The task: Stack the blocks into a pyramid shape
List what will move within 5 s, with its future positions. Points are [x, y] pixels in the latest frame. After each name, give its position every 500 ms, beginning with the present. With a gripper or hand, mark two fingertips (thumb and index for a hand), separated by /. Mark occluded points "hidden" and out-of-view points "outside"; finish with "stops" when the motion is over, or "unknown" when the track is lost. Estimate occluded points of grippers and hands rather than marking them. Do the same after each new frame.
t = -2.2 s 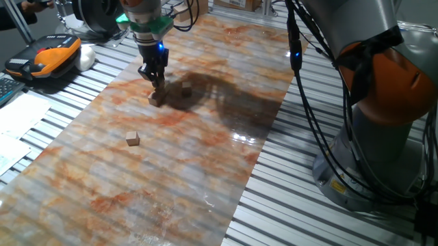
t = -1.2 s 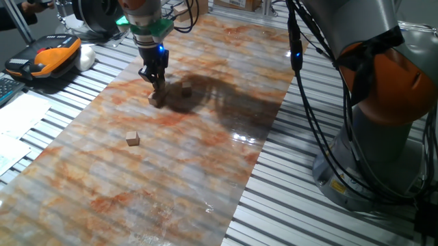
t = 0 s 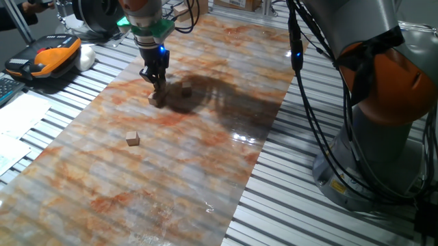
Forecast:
gripper: [158, 88]/[163, 82] [158, 88]/[163, 82] [158, 88]/[162, 82] [158, 88]/[162, 82] [157, 88]/[162, 83] [157, 88]/[162, 83] [157, 88]/[163, 83] [158, 88]/[164, 83] [156, 89]/[165, 81] [156, 84]/[165, 76] [151, 79]/[158, 75]

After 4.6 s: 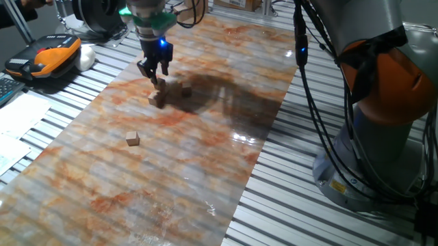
human hand: [45, 0]/[51, 2] [40, 1]/[47, 4] [37, 3]/[43, 7] [36, 7]/[43, 11] [35, 10]/[42, 14] [34, 12]/[41, 18] [32, 14]/[40, 20] [31, 15]/[39, 22] stops
gripper: [155, 83]/[165, 75] [149, 80]/[156, 76] [141, 92]/[148, 87] [137, 106]/[145, 101] [135, 111]/[144, 108] [133, 119]/[142, 116] [129, 126]/[139, 124] [129, 128]/[138, 127] [125, 129]/[141, 128] [126, 132]/[143, 130] [126, 133]/[143, 131]

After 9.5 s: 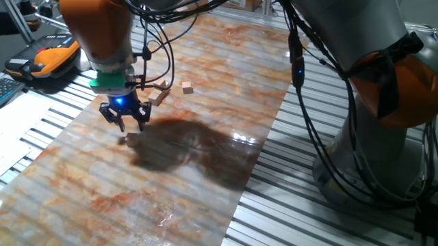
gripper: [124, 130]/[141, 130] [125, 131]/[141, 130] [126, 133]/[143, 133] [127, 134]/[144, 134] [129, 136]/[145, 135] [130, 138]/[146, 138] [133, 140]/[148, 140] [136, 141]/[146, 141] [137, 142]/[147, 141] [135, 139]/[144, 137] [134, 137]/[144, 135]

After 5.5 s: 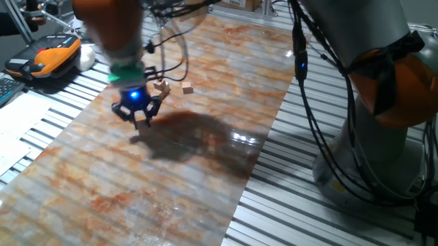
small wooden cube: [142, 127] [150, 111] [150, 109] [150, 98] [150, 90] [151, 88] stops
human hand: [38, 14]/[46, 20] [40, 9]/[48, 14] [40, 8]/[48, 13] [40, 4]/[48, 8] [41, 2]/[48, 7] stops
gripper: [137, 129]/[146, 127] [145, 114]/[155, 113] [147, 109]/[156, 109] [148, 99]/[156, 100] [148, 89]/[156, 90] [148, 86]/[157, 87] [150, 87]/[159, 88] stops

